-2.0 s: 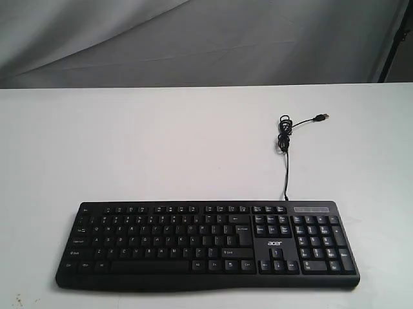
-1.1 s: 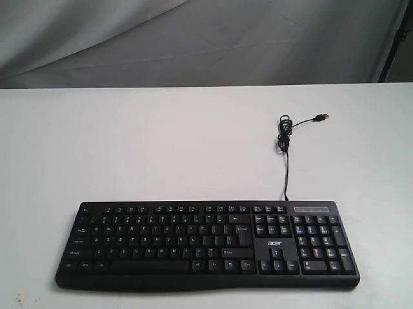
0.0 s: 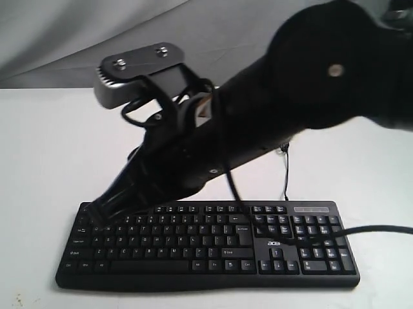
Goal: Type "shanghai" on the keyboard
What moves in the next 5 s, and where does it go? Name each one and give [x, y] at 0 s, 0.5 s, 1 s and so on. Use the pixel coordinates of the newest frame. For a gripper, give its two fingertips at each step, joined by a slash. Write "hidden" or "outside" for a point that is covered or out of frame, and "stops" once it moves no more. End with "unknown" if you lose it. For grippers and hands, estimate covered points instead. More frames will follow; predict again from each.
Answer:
robot's right gripper: [124, 189]/[124, 189] [105, 214]/[105, 214] [91, 230]/[91, 230] [95, 232]/[95, 232] [99, 236]/[99, 236] [100, 236]/[100, 236] [108, 221]/[108, 221] [155, 230]/[155, 230] [151, 231]/[151, 231] [153, 235]/[153, 235] [154, 236]/[154, 236]

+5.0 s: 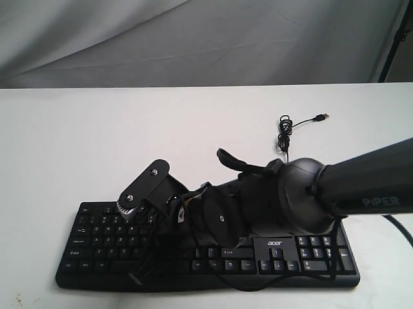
robot's right gripper: [154, 236]/[154, 236] [124, 215]/[124, 215] [82, 236]/[82, 236] [86, 241]/[86, 241] [86, 240]/[86, 240] [88, 242]/[88, 242] [97, 217]/[97, 217] [168, 237]/[168, 237] [155, 246]/[155, 246] stops

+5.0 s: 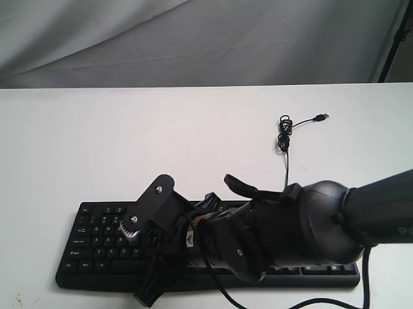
robot's right gripper: [156, 247]/[156, 247] [135, 233]/[135, 233] [140, 237]/[140, 237] [140, 238]/[140, 238] [142, 222]/[142, 222] [153, 227]/[153, 227] [150, 235]/[150, 235] [151, 238]/[151, 238] [96, 222]/[96, 222] [88, 238]/[88, 238] [89, 241]/[89, 241]

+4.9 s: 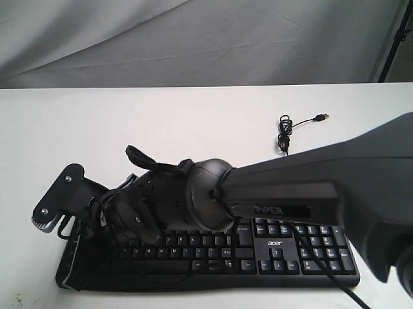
robot's right gripper: [87, 238]/[87, 238] [90, 234]/[90, 234] [156, 206]/[156, 206] [178, 213]/[178, 213] [175, 219]/[175, 219] [174, 224]/[174, 224] [172, 219]/[172, 219] [213, 195]/[213, 195] [256, 153]/[256, 153] outside outside

